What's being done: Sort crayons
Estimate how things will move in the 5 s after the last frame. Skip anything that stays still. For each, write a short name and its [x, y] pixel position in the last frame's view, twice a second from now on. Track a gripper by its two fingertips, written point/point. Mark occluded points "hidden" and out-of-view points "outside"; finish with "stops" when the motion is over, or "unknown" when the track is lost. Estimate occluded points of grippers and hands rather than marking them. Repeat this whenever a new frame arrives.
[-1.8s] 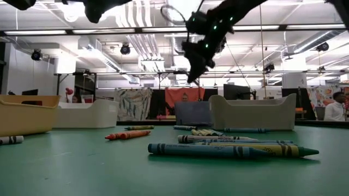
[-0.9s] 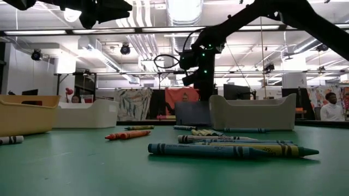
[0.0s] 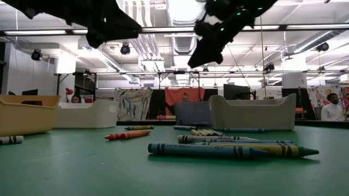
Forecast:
red crayon: [120, 135] [120, 135] [120, 135] [120, 135] [120, 135] [120, 135] [120, 135] [120, 135] [119, 135] [113, 135] [109, 133]
robot's left gripper: [137, 35]/[140, 29] [146, 52]/[149, 48] [155, 35]/[159, 29] [151, 39]/[155, 33] [146, 36]/[147, 25] [137, 82]/[139, 73] [124, 103]/[128, 97] [125, 116]/[130, 113] [129, 118]/[135, 117] [125, 133]/[131, 133] [123, 133]/[124, 133]
robot's right gripper: [189, 65]/[191, 67] [180, 45]/[182, 48] [186, 40]/[187, 40] [187, 51]/[188, 52] [212, 54]/[211, 55] [269, 71]/[268, 72] [256, 75]/[255, 76] [248, 72]/[248, 73] [240, 69]/[240, 70] stops

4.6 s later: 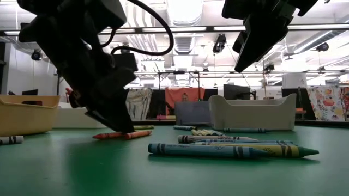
red crayon: [112, 135] [108, 132] [87, 54] [17, 72] hidden hidden hidden hidden hidden hidden hidden
robot's left gripper: [124, 133]/[129, 134] [122, 130]/[123, 130] [99, 57]/[99, 57] [22, 69]/[22, 69] outside outside [54, 83]/[54, 85] [118, 38]/[115, 37] [134, 18]/[131, 15] [140, 5]/[139, 1] [143, 3]/outside
robot's right gripper: [239, 69]/[239, 70] [239, 69]/[239, 70] [232, 63]/[231, 64] [229, 63]/[228, 64] [228, 63]/[228, 64] [227, 63]/[227, 64] [225, 66]/[225, 67] [273, 62]/[274, 64] outside [262, 111]/[262, 111] [256, 109]/[256, 109]

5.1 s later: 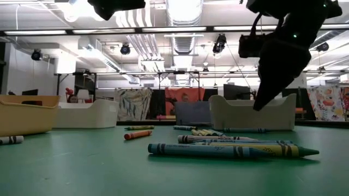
blue crayon: [247, 130] [247, 130] [246, 130] [246, 130] [230, 106] [165, 16] [152, 7] [146, 25] [126, 56] hidden hidden
robot's left gripper: [143, 4]/outside [143, 6]/[142, 2] [143, 6]/[142, 3] [143, 6]/[142, 3] [142, 10]/[141, 6] [143, 8]/outside [154, 2]/outside outside [125, 61]/[125, 62] [96, 99]/[96, 99] [91, 108]/[90, 110]
robot's right gripper: [256, 110]/[257, 110] [258, 130]/[257, 127] [257, 136]/[256, 133] [259, 136]/[259, 136] [240, 109]/[240, 109] [169, 27]/[169, 27] [153, 15]/[153, 15] [153, 14]/[154, 17] [165, 20]/[169, 27] [165, 23]/[169, 29] [166, 25]/[169, 32]

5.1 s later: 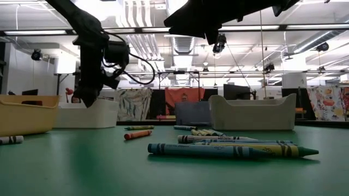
orange crayon: [138, 134] [138, 134] [138, 134] [138, 134] [138, 134] [138, 134] [138, 134] [135, 134] [132, 134] [108, 113] [55, 59]
robot's left gripper: [91, 108]/[90, 110] [102, 91]/[103, 92] [138, 56]/[139, 55] [145, 39]/[146, 38] [147, 36]/[147, 34] [152, 78]/[154, 75] [150, 107]/[153, 106] [140, 128]/[146, 128] [139, 137]/[143, 139] [140, 123]/[140, 123] [72, 66]/[72, 66]
robot's right gripper: [166, 25]/[169, 32] [169, 35]/[172, 41] [185, 43]/[188, 51] [226, 60]/[230, 69] [283, 62]/[286, 71] [333, 73]/[333, 78] [333, 73]/[331, 78] [329, 74]/[327, 79] [325, 74]/[323, 80] [320, 76]/[318, 80] [310, 77]/[309, 82]

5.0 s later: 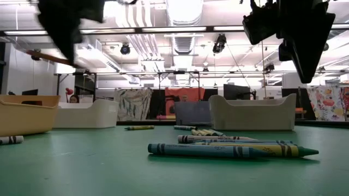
orange crayon: [55, 59] [10, 89] hidden hidden hidden hidden hidden hidden hidden hidden hidden
robot's left gripper: [72, 66]/[72, 66] [8, 83]/[8, 83] outside outside [25, 84]/[23, 85] [82, 49]/[81, 49] [105, 15]/[105, 14] [155, 23]/[156, 22] [153, 64]/[154, 64] [152, 93]/[153, 93] [148, 111]/[149, 112]
robot's right gripper: [310, 77]/[309, 82] [305, 77]/[304, 81] [301, 77]/[300, 81] [301, 77]/[300, 81] [335, 61]/[333, 69] [279, 5]/[279, 15] [221, 29]/[222, 33] [196, 34]/[197, 36] [192, 49]/[194, 50] [193, 55]/[195, 56] [202, 70]/[203, 70]

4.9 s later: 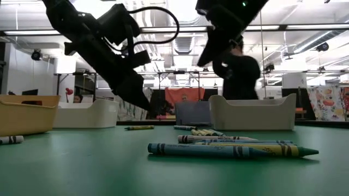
pink crayon: hidden hidden hidden [128, 127] [122, 127] [116, 126] [115, 126] [121, 126] [127, 126] [132, 126] [135, 126]
white plastic bin: [81, 114] [81, 114] [81, 114] [81, 114] [80, 114] [79, 114] [80, 114] [81, 113] [78, 109] [71, 110] [67, 111]
robot's left gripper: [149, 107]/[150, 109] [145, 117]/[146, 119] [144, 125]/[146, 127] [145, 127]/[147, 129] [143, 125]/[144, 126] [135, 114]/[137, 115] [132, 124]/[135, 126] [133, 126]/[135, 127] [136, 117]/[139, 118] [137, 104]/[140, 105] [92, 82]/[90, 84]
robot's right gripper: [199, 66]/[200, 66] [203, 77]/[204, 77] [201, 75]/[202, 75] [201, 75]/[202, 75] [200, 74]/[201, 74] [198, 73]/[199, 73] stops

